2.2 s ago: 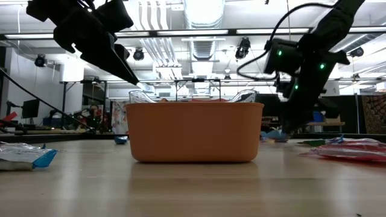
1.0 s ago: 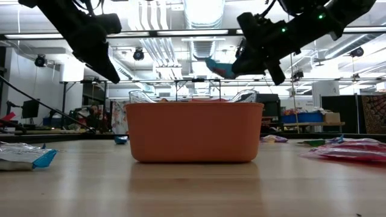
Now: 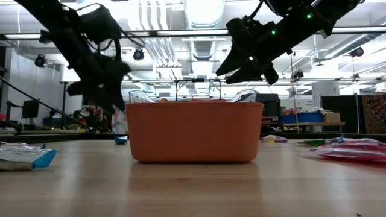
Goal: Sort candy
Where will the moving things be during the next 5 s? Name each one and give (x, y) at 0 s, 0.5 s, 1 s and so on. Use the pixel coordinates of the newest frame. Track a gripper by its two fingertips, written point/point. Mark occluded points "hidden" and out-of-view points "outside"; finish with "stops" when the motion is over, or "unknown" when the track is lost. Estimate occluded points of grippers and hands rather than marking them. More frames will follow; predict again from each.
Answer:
white and blue snack bar: (121, 140) (121, 140) (121, 140) (123, 111) (125, 83) (146, 77) (167, 72) (183, 68) hidden hidden hidden
robot's left gripper: (114, 112)/(122, 110) (118, 132)/(127, 132) (115, 145)/(123, 146) (117, 134)/(118, 134) (127, 85)/(127, 85) (132, 9)/(131, 8) (165, 41)/(164, 40) (191, 73)/(190, 72) (192, 82)/(187, 76) (183, 75)/(174, 67) (152, 27)/(143, 20)
robot's right gripper: (218, 75)/(226, 81) (218, 75)/(226, 82) (218, 75)/(226, 82) (218, 75)/(227, 82) (217, 75)/(225, 82) (222, 53)/(228, 64) (236, 30)/(239, 44) (239, 40)/(242, 52) (240, 36)/(243, 49) (240, 36)/(244, 50) (260, 67)/(267, 78)

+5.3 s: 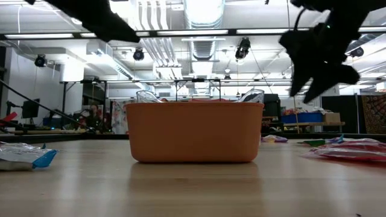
green and blue candy packet: (321, 142) (321, 142) (321, 142) (317, 140) (315, 138) (315, 138) (315, 140) (310, 129) (287, 98) hidden hidden
robot's left gripper: (137, 40)/(134, 36) (128, 42)/(127, 39) stops
robot's right gripper: (293, 96)/(304, 102) (309, 120)/(321, 120) (314, 144)/(325, 140) (317, 148)/(317, 148) (300, 113)/(300, 113) (308, 120)/(310, 119) (314, 144)/(325, 139) (315, 145)/(316, 145) (288, 99)/(288, 99) (227, 65)/(228, 66) (216, 70)/(225, 75)

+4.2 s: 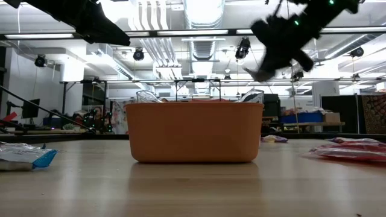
pink candy pouch: hidden hidden hidden hidden hidden hidden hidden hidden hidden (11, 126) (38, 105)
silver and blue snack bar: (17, 148) (17, 148) (17, 148) (17, 148) (17, 148) (17, 148) (17, 147) (22, 146) (30, 146) (37, 147) (37, 148)
silver and blue snack bar: (24, 158) (24, 158) (24, 158) (24, 158) (24, 158) (24, 158) (26, 158) (29, 159) (31, 159) stops
robot's left gripper: (128, 43)/(128, 40) (128, 43)/(128, 40) (126, 47)/(126, 43) (83, 71)/(79, 60) outside outside outside outside outside outside (50, 80)/(50, 80)
robot's right gripper: (257, 75)/(257, 75) (221, 74)/(225, 76) (214, 66)/(223, 73) (215, 67)/(223, 73) (215, 68)/(223, 73) (216, 67)/(224, 72) (231, 21)/(236, 29) (224, 46)/(231, 53) (223, 49)/(230, 56) (223, 50)/(230, 56) (205, 52)/(210, 59)

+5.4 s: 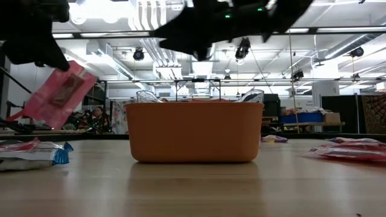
pink candy pouch: (61, 94) (66, 96) (69, 92) (87, 85) (103, 80) hidden hidden hidden hidden hidden hidden
robot's left gripper: (68, 69)/(68, 69) (72, 71)/(72, 71) (77, 67)/(77, 67) (81, 64)/(81, 62) (75, 54)/(76, 45) (78, 55)/(79, 48) (80, 56)/(81, 51) (77, 59)/(78, 52) (33, 87)/(27, 80) (13, 120)/outside (7, 144)/outside
robot's right gripper: (156, 35)/(160, 44) (104, 63)/(110, 67) (85, 77)/(91, 78) (90, 75)/(90, 75) (144, 68)/(144, 68) (206, 100)/(207, 100) (203, 110)/(205, 109) (194, 99)/(201, 98) (188, 72)/(193, 75) (203, 65)/(205, 69) (212, 77)/(214, 81)

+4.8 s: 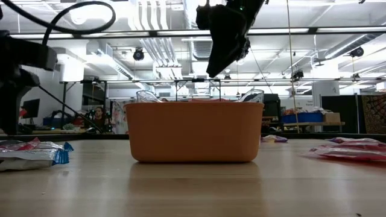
white and navy snack bar: (16, 145) (13, 145) (19, 124) (46, 99) (107, 69) (156, 46) (159, 44) (162, 43) (176, 37) (207, 62) (183, 96)
robot's left gripper: (11, 134)/outside (1, 155)/outside outside (81, 56)/(81, 55) (139, 21)/(139, 21) (159, 45)/(159, 45) (160, 43)/(160, 43) (159, 41)/(162, 41) (145, 43)/(146, 40) (130, 33)/(128, 24) (125, 32)/(121, 21)
robot's right gripper: (209, 73)/(211, 76) (212, 76)/(214, 80) (213, 74)/(214, 78) (174, 47)/(175, 52) outside/(164, 3) (159, 32)/(169, 39) (160, 35)/(162, 37) (161, 31)/(161, 32) (172, 23)/(172, 24) (194, 46)/(194, 46) (196, 73)/(193, 77)

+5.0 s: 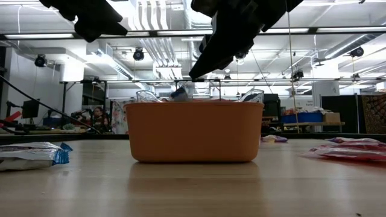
silver and blue snack bar: (36, 148) (36, 148) (36, 148) (36, 148) (36, 148) (49, 146) (44, 146) (42, 146) (62, 106) (96, 39) (126, 21)
robot's left gripper: (125, 32)/(121, 21) (87, 70)/(78, 58) (43, 119)/(25, 115) (29, 148)/(13, 149) (28, 151)/(14, 153) (37, 147)/(37, 147) (40, 125)/(33, 125) (34, 149)/(23, 156) (33, 146)/(33, 146) (88, 49)/(88, 49) (129, 12)/(129, 12)
robot's right gripper: (196, 73)/(193, 77) (201, 60)/(197, 66) (228, 72)/(223, 77) (237, 50)/(230, 57) (262, 47)/(256, 55) (258, 50)/(254, 56) (256, 53)/(252, 60) (256, 59)/(252, 65) (247, 57)/(243, 63) (185, 2)/(184, 9) outside/(151, 0)

